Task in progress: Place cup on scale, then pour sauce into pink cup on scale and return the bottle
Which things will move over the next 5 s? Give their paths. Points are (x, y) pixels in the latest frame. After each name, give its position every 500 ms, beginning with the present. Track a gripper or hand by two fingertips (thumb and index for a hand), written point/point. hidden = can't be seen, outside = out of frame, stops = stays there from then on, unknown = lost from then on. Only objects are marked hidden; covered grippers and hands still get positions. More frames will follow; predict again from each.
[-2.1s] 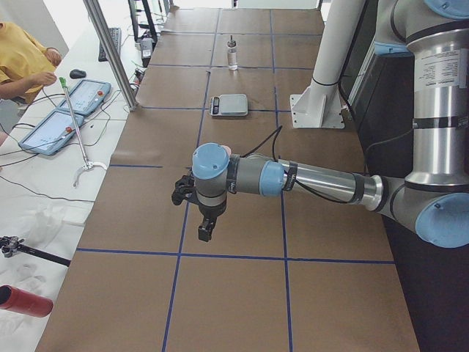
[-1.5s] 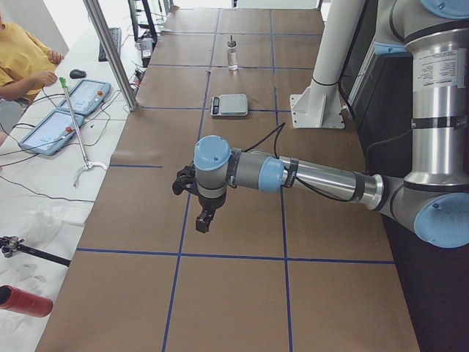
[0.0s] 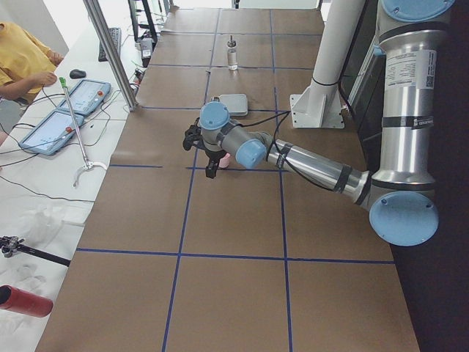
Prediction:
pink cup: (223, 157) (223, 157) (223, 157) (223, 157) (223, 157) (223, 157) (223, 157) (223, 157) (223, 157) (224, 145) (227, 120)
human hand on the left: (54, 73)/(57, 78) (60, 38)/(65, 33) (58, 49)/(62, 47) (55, 64)/(57, 68) (54, 69)/(56, 74) stops
robot's left gripper: (214, 175)/(222, 155) (212, 173)/(218, 154) (209, 173)/(215, 154) (208, 172)/(214, 154) (210, 171)/(215, 152) (215, 167)/(219, 150) (215, 168)/(220, 151) (216, 168)/(220, 152) (220, 167)/(223, 155) (223, 158)/(223, 158) (217, 130)/(217, 129)

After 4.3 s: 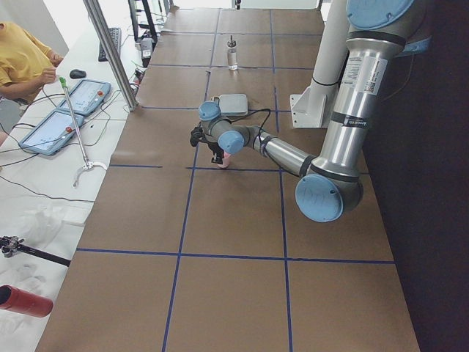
pink cup: (223, 157) (226, 132) (229, 107) (230, 95) stops
robot's left gripper: (222, 164)/(224, 158) (221, 148)/(222, 147) (222, 113)/(222, 112) (233, 94)/(233, 94) (231, 96)/(231, 96) (231, 98)/(231, 98) (232, 94)/(233, 86) (231, 79)/(234, 64) (228, 79)/(231, 64) (227, 83)/(229, 67) (222, 97)/(225, 81)
robot's right gripper: (240, 10)/(238, 6) (240, 10)/(238, 6) (240, 10)/(238, 6) (239, 10)/(238, 6) (239, 10)/(238, 6) (239, 10)/(238, 6) (240, 10)/(238, 7) (241, 10)/(240, 9) (240, 15)/(238, 14) (244, 31)/(243, 28) (247, 47)/(247, 40)

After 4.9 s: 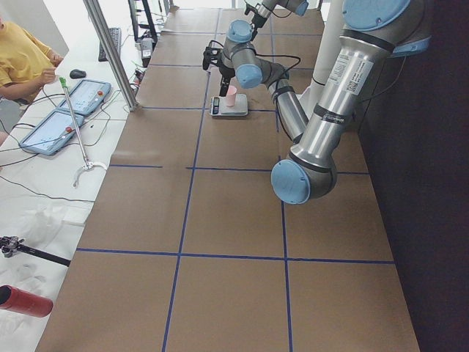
human hand on the right: (59, 59)/(62, 62) (20, 24)/(18, 20) (6, 11)/(2, 5) (5, 12)/(2, 6) (6, 11)/(3, 5) (6, 11)/(3, 3) (22, 25)/(20, 19) (41, 43)/(42, 41) (59, 59)/(62, 62) stops
robot's left gripper: (222, 95)/(225, 79) (220, 105)/(224, 89) (218, 108)/(223, 92) stops
robot's right gripper: (247, 45)/(246, 39) (247, 53)/(246, 44) (245, 54)/(244, 46) (243, 54)/(243, 46) (243, 55)/(242, 47) (243, 57)/(242, 49) (240, 60)/(240, 51) (237, 63)/(236, 53) (234, 62)/(234, 52) stops

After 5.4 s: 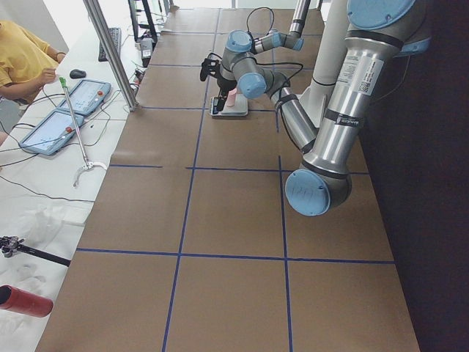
clear glass sauce bottle: hidden (230, 50) (228, 53) (225, 56) hidden hidden hidden (221, 62) hidden hidden hidden
robot's left gripper: (219, 110)/(224, 93) (219, 110)/(224, 93) (220, 110)/(224, 93) (214, 122)/(222, 106) (204, 133)/(214, 118) stops
robot's right gripper: (230, 62)/(231, 54) (228, 59)/(228, 52) (225, 57)/(225, 49) (223, 68)/(222, 58) (224, 71)/(222, 60) (222, 76)/(220, 65) (218, 70)/(217, 60) (217, 65)/(216, 57) (218, 64)/(216, 56) (220, 66)/(219, 56) (222, 70)/(221, 59)

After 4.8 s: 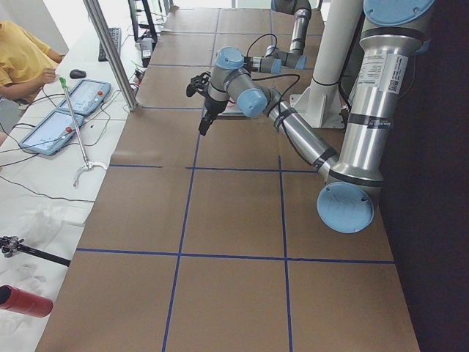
robot's right gripper: (221, 68)/(221, 57) (223, 74)/(222, 63) (224, 71)/(223, 63) (227, 58)/(227, 52) (227, 56)/(227, 50) (228, 58)/(228, 52) (231, 61)/(230, 56) (232, 63)/(232, 57) (236, 65)/(235, 56) (240, 64)/(238, 56) (249, 63)/(246, 55)

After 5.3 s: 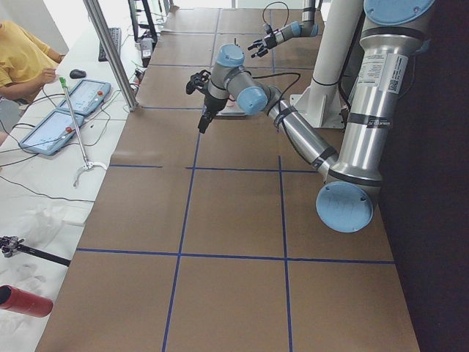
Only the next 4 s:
human hand on the right: (61, 59)/(63, 61) (61, 59)/(63, 61) (61, 59)/(63, 61) (61, 59)/(63, 61) (60, 58)/(63, 61) (58, 56)/(60, 60) (57, 53)/(61, 58) (62, 49)/(69, 50) (64, 50)/(71, 51)
robot's left gripper: (202, 132)/(213, 117) (203, 136)/(213, 122) (196, 147)/(207, 132) (179, 178)/(192, 160) (178, 201)/(190, 181) (184, 233)/(195, 210) (198, 243)/(204, 216) (204, 243)/(209, 217) (205, 237)/(210, 211)
robot's right gripper: (253, 54)/(250, 47) (249, 43)/(246, 37) (230, 36)/(228, 28) (220, 19)/(217, 11) (227, 10)/(225, 4) (235, 4)/outside stops

